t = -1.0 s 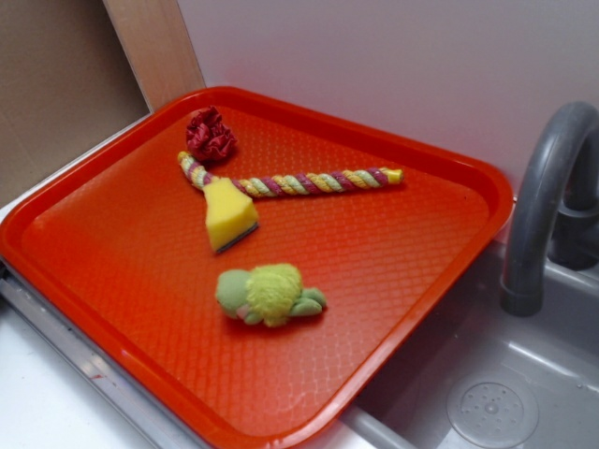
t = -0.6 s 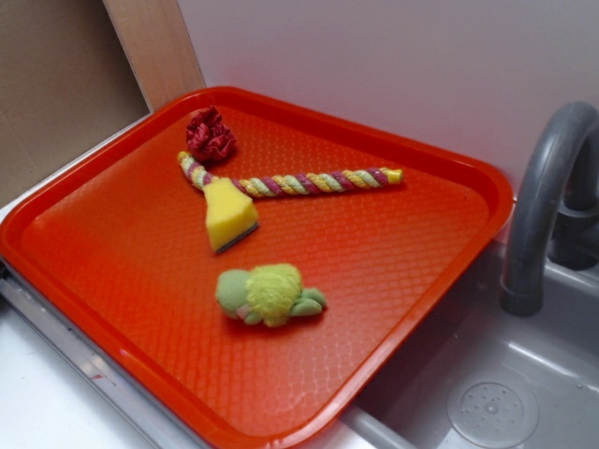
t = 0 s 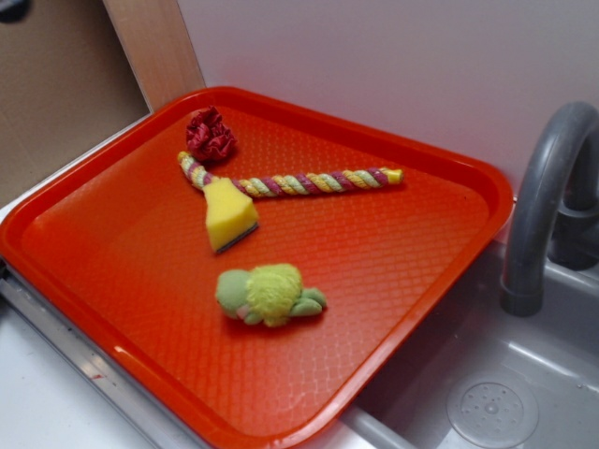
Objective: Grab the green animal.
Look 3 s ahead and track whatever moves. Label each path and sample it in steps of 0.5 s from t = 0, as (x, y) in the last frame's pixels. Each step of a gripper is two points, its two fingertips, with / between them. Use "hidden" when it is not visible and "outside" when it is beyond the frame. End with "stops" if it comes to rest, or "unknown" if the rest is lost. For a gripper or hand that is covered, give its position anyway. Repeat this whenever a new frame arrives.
green plush turtle: (270, 295) (270, 295) (270, 295) (270, 295) (260, 297) (249, 284) (187, 179)
robot's right gripper: outside (165, 25)/(159, 82) (238, 135)/(236, 196) (272, 229)/(272, 291) (267, 270)/(268, 329) (257, 275)/(259, 320) (204, 164)/(217, 195)

